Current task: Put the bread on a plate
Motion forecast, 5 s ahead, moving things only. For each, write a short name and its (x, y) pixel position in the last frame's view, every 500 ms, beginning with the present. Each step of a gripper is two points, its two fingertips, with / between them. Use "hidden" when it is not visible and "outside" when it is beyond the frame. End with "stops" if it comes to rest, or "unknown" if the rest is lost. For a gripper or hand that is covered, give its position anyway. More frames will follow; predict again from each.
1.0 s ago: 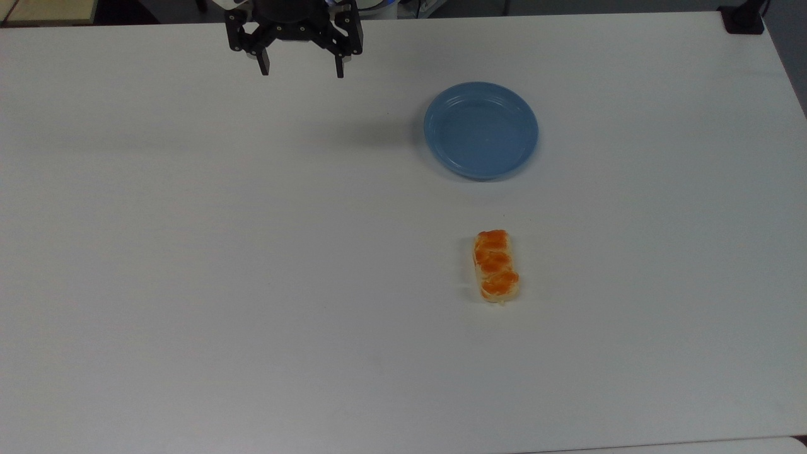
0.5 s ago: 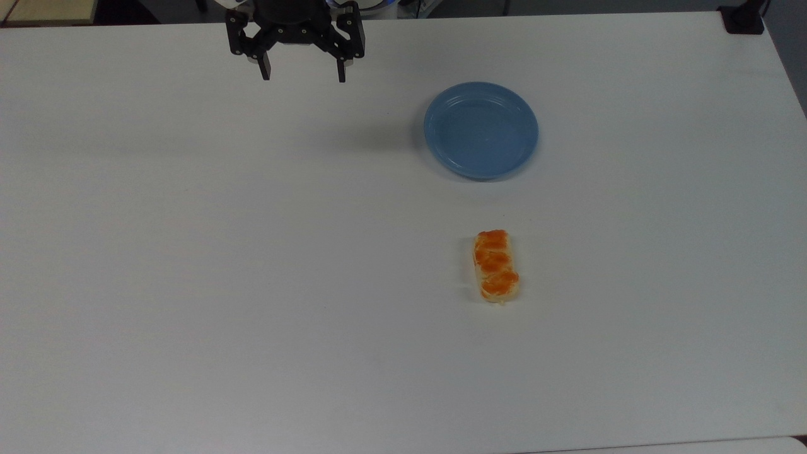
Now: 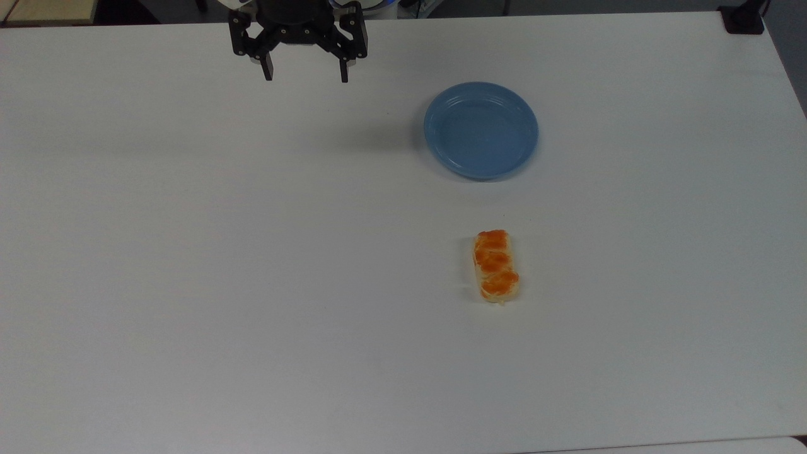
golden bread roll: (496, 266) (496, 266) (496, 266) (496, 266) (496, 266) (497, 266) (502, 252) (498, 144) (492, 109) (485, 114) (484, 114)
gripper: (272, 74)/(341, 76) (301, 106)/(370, 107) (388, 158)/(453, 157) (435, 203)/(497, 201) (459, 244)/(515, 240) (470, 256)/(522, 258) (487, 254)/(515, 255) (481, 125)/(509, 127) (478, 90)/(504, 91) (466, 91)/(513, 94) (468, 94)/(523, 96)

